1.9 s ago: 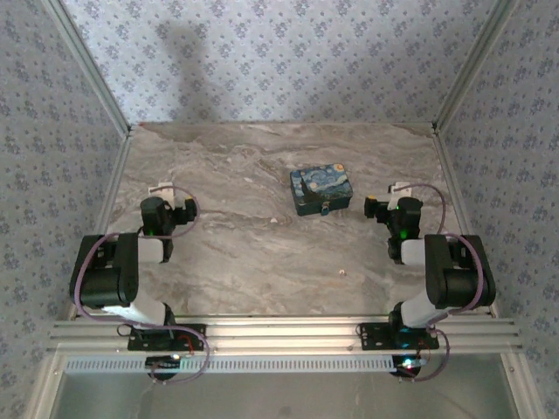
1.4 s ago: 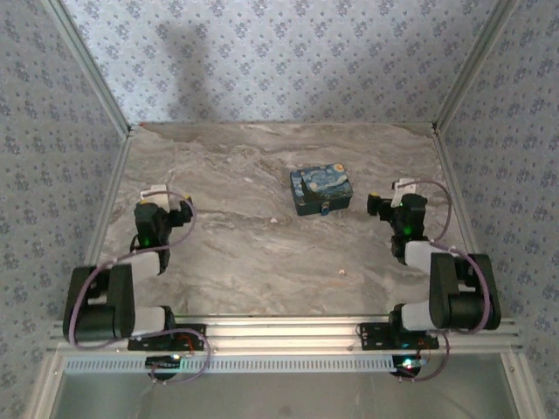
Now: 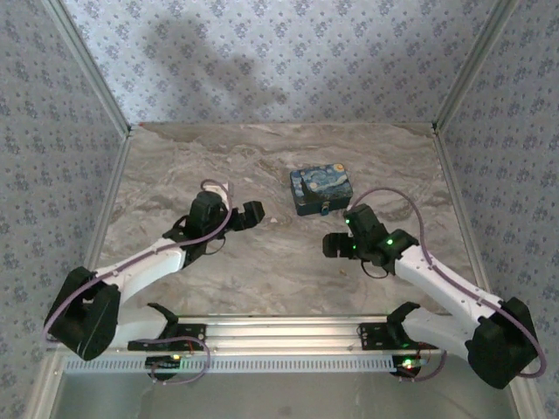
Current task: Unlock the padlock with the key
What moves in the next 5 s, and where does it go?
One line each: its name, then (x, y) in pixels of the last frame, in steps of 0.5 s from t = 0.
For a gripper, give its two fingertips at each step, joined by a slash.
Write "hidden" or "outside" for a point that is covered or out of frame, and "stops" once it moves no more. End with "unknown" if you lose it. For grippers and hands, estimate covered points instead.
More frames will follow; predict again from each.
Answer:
small silver key: (342, 272) hidden hidden hidden hidden hidden (326, 243) (316, 235) (308, 228) (307, 226) (306, 224)
robot's left gripper: (238, 212)/(261, 207) (241, 211)/(264, 206) (240, 211)/(263, 205) (240, 211)/(263, 205) (239, 211)/(263, 206) (239, 213)/(262, 207) (244, 211)/(265, 205) (271, 205)/(286, 205) (286, 211)/(298, 213) (302, 218)/(311, 221) (308, 220)/(308, 221)
robot's right gripper: (329, 245)/(355, 245) (331, 266)/(349, 265) (334, 274)/(348, 272) (338, 274)/(348, 273) (342, 274)/(347, 273) (343, 273)/(344, 273) (328, 256)/(329, 256) (317, 233)/(318, 233) (311, 231)/(311, 231) stops

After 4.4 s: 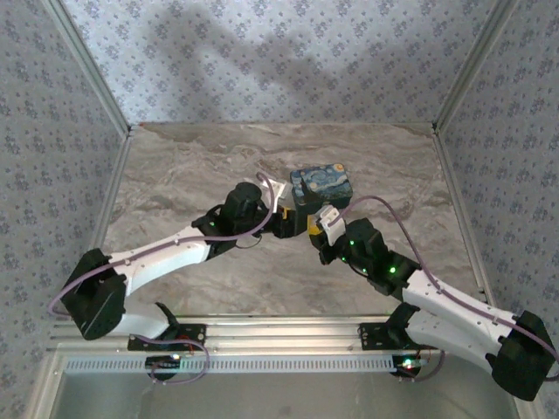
small silver key: (307, 226) (307, 224) (303, 221) (293, 219) (289, 218) (288, 218) (286, 218) (293, 215) (305, 211) hidden hidden
robot's left gripper: (300, 216)/(311, 220) (306, 220)/(310, 222) (300, 215)/(300, 215) (287, 211)/(287, 211) (288, 213)/(288, 213) (288, 213)/(288, 213) (288, 213)/(288, 213) (284, 210)/(290, 213) (277, 194)/(292, 198) (300, 189)/(316, 192) (310, 195)/(326, 201)
robot's right gripper: (309, 231)/(310, 230) (309, 230)/(310, 229) (316, 223)/(322, 219) (305, 224)/(311, 216) (288, 226)/(292, 219) (287, 225)/(290, 221) (288, 222)/(288, 221) (290, 222)/(290, 222) (326, 214)/(326, 214) (357, 228)/(358, 228) (361, 231)/(362, 231)

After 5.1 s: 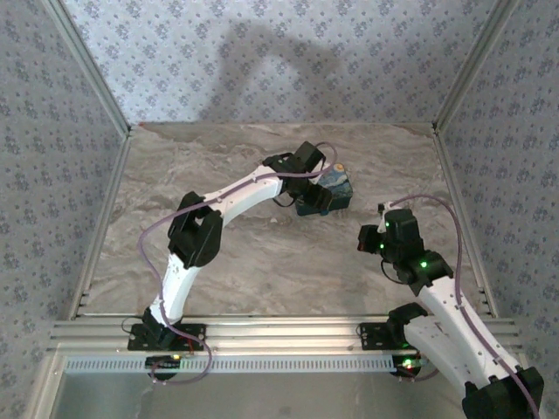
small silver key: hidden hidden hidden hidden (335, 226) (314, 214) (301, 204) (298, 201) stops
blue Starry Night tin box: (321, 189) (321, 189) (316, 197) (302, 206) (291, 212) (290, 212) (288, 211) stops
small blue padlock: (325, 209) hidden (314, 219) (294, 225) (277, 230) (276, 230) (276, 230) (274, 229) hidden hidden hidden
robot's left gripper: (309, 196)/(325, 203) (306, 201)/(322, 208) (296, 206)/(311, 214) (266, 207)/(283, 212) (258, 208)/(278, 214) (247, 223)/(265, 231) (256, 228)/(272, 236) (262, 229)/(276, 237) (263, 230)/(277, 237) stops
robot's right gripper: (362, 231)/(363, 231) (366, 231)/(367, 231) (367, 231)/(367, 231) (356, 232)/(357, 232) (333, 228)/(334, 228) (309, 213)/(309, 213) (305, 207)/(306, 207) (301, 204)/(301, 204) stops

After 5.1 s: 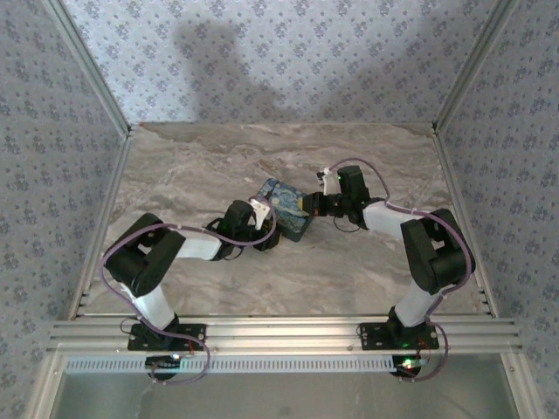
robot's left gripper: (269, 230)/(279, 235) (275, 233)/(283, 237) (275, 232)/(283, 235) (274, 230)/(281, 233) (272, 228)/(279, 230) (273, 228)/(278, 230) (277, 232)/(282, 232) (281, 229)/(285, 228) stops
robot's right gripper: (299, 205)/(300, 205) (299, 205)/(300, 205) (299, 205)/(300, 205) (299, 205)/(299, 205) (298, 205)/(299, 205) (298, 205)/(299, 205) (307, 201)/(308, 201) (301, 245)/(302, 245) (296, 250)/(297, 250) (296, 246)/(296, 246) (295, 242)/(296, 242)

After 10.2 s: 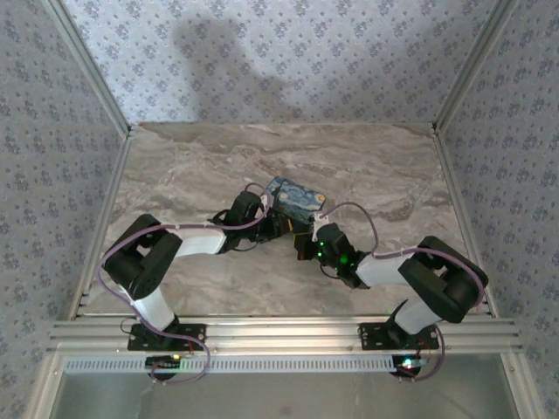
robot's left gripper: (286, 230)/(290, 228) (286, 229)/(290, 228) (286, 228)/(290, 225) (287, 224)/(291, 222) (289, 224)/(293, 222) (292, 225)/(296, 223) (293, 225)/(297, 223) stops
robot's right gripper: (295, 237)/(296, 236) (295, 236)/(295, 236) (294, 233)/(294, 233) (294, 231)/(295, 231) (297, 230)/(297, 230) (300, 231)/(301, 231) (301, 231)/(301, 231) (301, 233)/(301, 233) (302, 233)/(303, 233) stops

